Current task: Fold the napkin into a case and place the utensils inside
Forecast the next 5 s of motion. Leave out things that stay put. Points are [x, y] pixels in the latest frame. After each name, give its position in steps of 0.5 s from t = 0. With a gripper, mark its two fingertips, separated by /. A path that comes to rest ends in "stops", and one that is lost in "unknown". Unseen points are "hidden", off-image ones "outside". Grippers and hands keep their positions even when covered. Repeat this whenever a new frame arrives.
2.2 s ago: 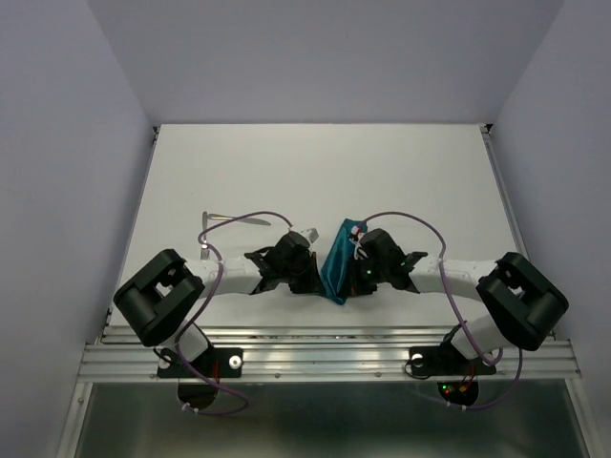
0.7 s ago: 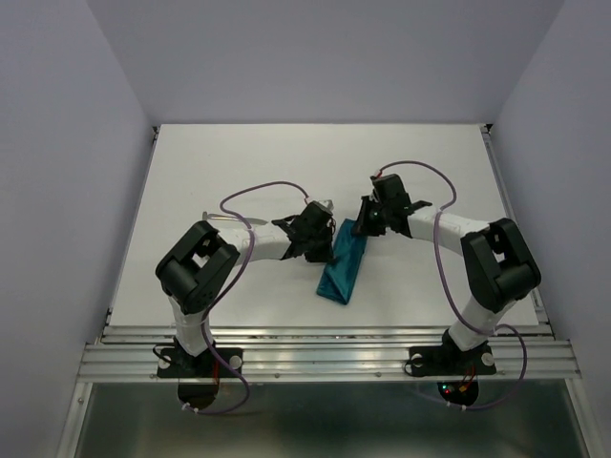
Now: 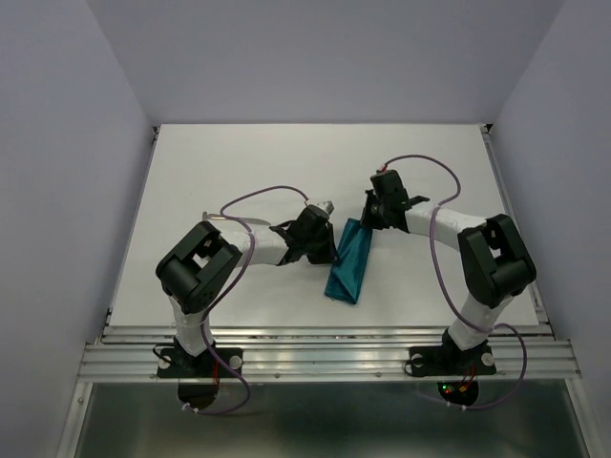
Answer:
teal cloth napkin: [349, 261] [349, 263] [347, 264] [346, 264] [337, 261] [331, 260] [330, 260] [330, 260] [330, 260] [326, 264] [325, 264]
robot's left gripper: [339, 261]/[339, 261] [339, 261]/[339, 261] [332, 262]/[332, 262] [329, 246]/[331, 246] [326, 240]/[330, 240] [330, 233]/[338, 233] [350, 232]/[368, 236] [354, 239]/[365, 242] [357, 240]/[360, 241] [354, 243]/[354, 243] [349, 231]/[349, 231]
robot's right gripper: [361, 222]/[361, 222] [368, 228]/[368, 228] [376, 207]/[381, 209] [378, 266]/[384, 267] [346, 274]/[351, 275] [375, 243]/[387, 247] [400, 240]/[421, 253] [399, 243]/[420, 256] [399, 243]/[420, 257] [388, 245]/[410, 255] [364, 254]/[380, 255]

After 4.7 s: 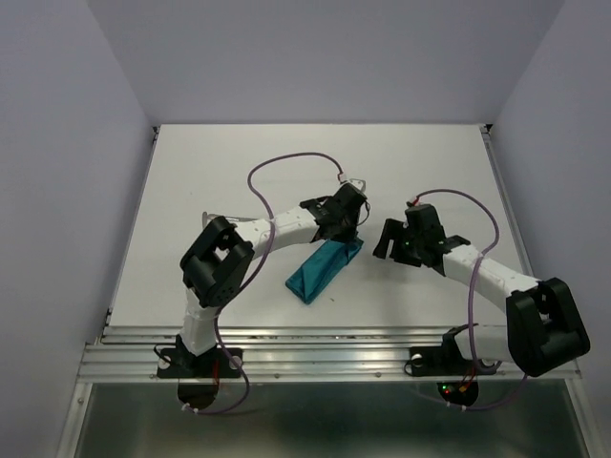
robot's left gripper: [350, 237]/[350, 237] [351, 233]/[351, 233] [351, 233]/[351, 233] [352, 234]/[352, 234] [344, 243]/[344, 243] [346, 242]/[346, 242] [346, 246]/[346, 246] [346, 248]/[346, 248] [347, 244]/[347, 244] [347, 246]/[351, 246] [336, 245]/[353, 246]
robot's right gripper: [374, 252]/[395, 257] [350, 256]/[367, 255] [350, 248]/[362, 247] [356, 246]/[356, 246] [354, 245]/[358, 244] [354, 242]/[354, 242] [355, 237]/[355, 237] stops

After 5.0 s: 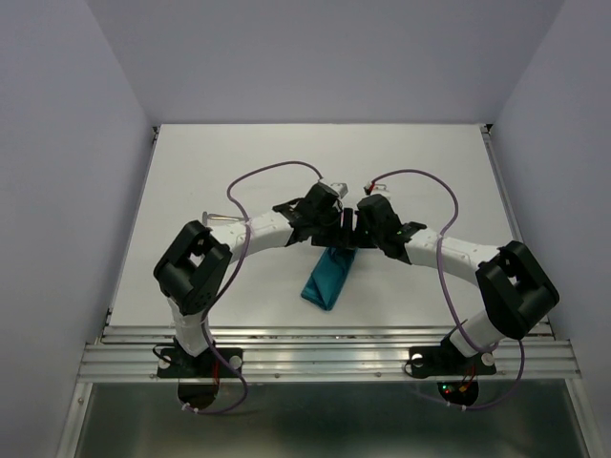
robot's left gripper: [336, 245]/[354, 247] [340, 247]/[340, 247] [334, 240]/[334, 240] [346, 245]/[346, 245] [350, 247]/[350, 247] [352, 243]/[352, 243] [349, 238]/[349, 238] [347, 243]/[347, 243] [355, 245]/[355, 245] [354, 247]/[354, 247] [344, 241]/[344, 241]

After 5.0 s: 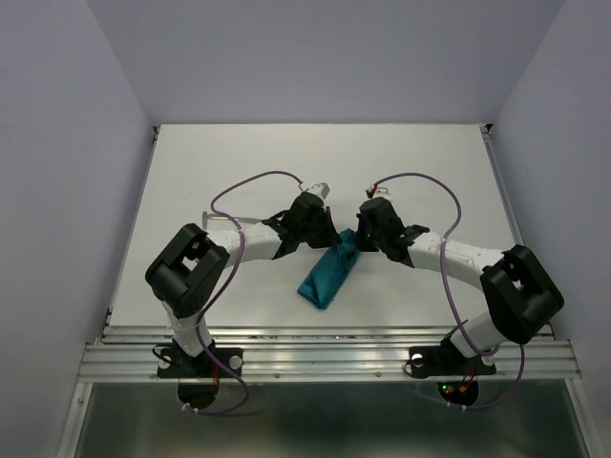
teal cloth napkin: [329, 269] [332, 270] [347, 276] [347, 276] [347, 276] [346, 274] [344, 273] stops
robot's left gripper: [340, 240]/[340, 240] [341, 248]/[341, 248] [355, 253]/[355, 253] [357, 249]/[357, 249] [347, 236]/[347, 236] [342, 240]/[342, 240] [346, 237]/[346, 237] [351, 238]/[351, 238] [352, 240]/[352, 240] [351, 242]/[351, 242] [359, 246]/[359, 246]

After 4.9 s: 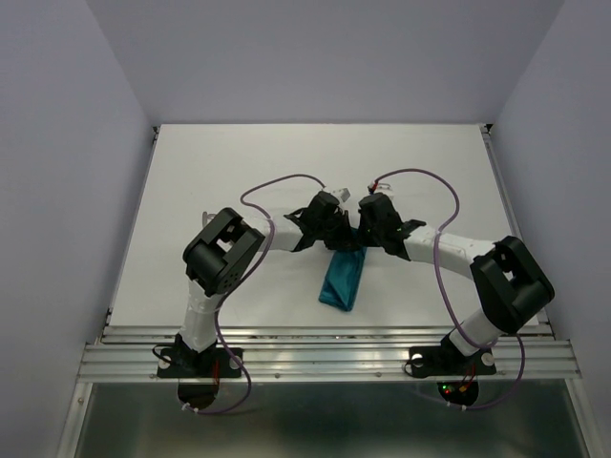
robot's left gripper: [358, 247]/[358, 247] [361, 242]/[361, 242] [361, 242]/[361, 242] [357, 240]/[357, 240] [358, 242]/[358, 242] [365, 239]/[365, 239] [362, 238]/[362, 238] [361, 237]/[361, 237] [360, 244]/[360, 244] [364, 247]/[364, 247] [370, 241]/[370, 241]
robot's right gripper: [360, 235]/[360, 235] [359, 233]/[373, 234] [370, 247]/[380, 249] [368, 245]/[374, 246] [366, 233]/[368, 234] [365, 235]/[365, 235] [367, 223]/[376, 226] [370, 251]/[377, 254] [369, 252]/[371, 252] stops

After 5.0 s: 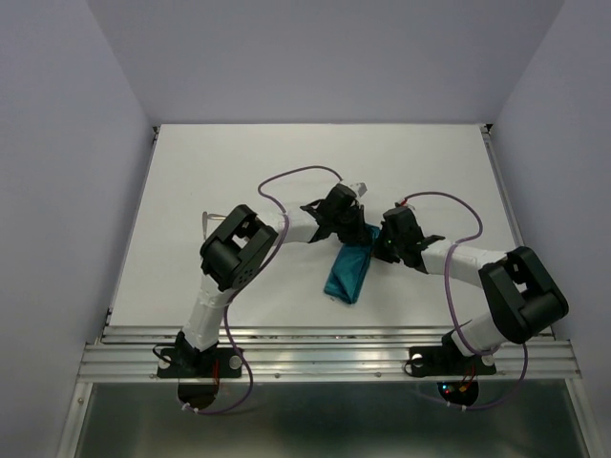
teal cloth napkin: [352, 263] [353, 263] [354, 262] [355, 262] [356, 260] [357, 257] [357, 257] [357, 256] stops
robot's left gripper: [370, 241]/[370, 241] [368, 241]/[368, 241] [365, 243]/[365, 243] [365, 246]/[365, 246] [372, 246]/[372, 246] [375, 244]/[375, 244] [373, 237]/[373, 237] [362, 238]/[362, 238] [354, 238]/[354, 238] [342, 239]/[342, 239] [340, 239]/[340, 239]
robot's right gripper: [370, 251]/[370, 251] [370, 251]/[370, 251] [373, 250]/[373, 250] [374, 250]/[374, 250] [375, 252]/[375, 252] [381, 242]/[388, 244] [374, 245]/[388, 251] [371, 255]/[376, 258] [373, 251]/[375, 252] [371, 245]/[387, 253] [365, 250]/[374, 255]

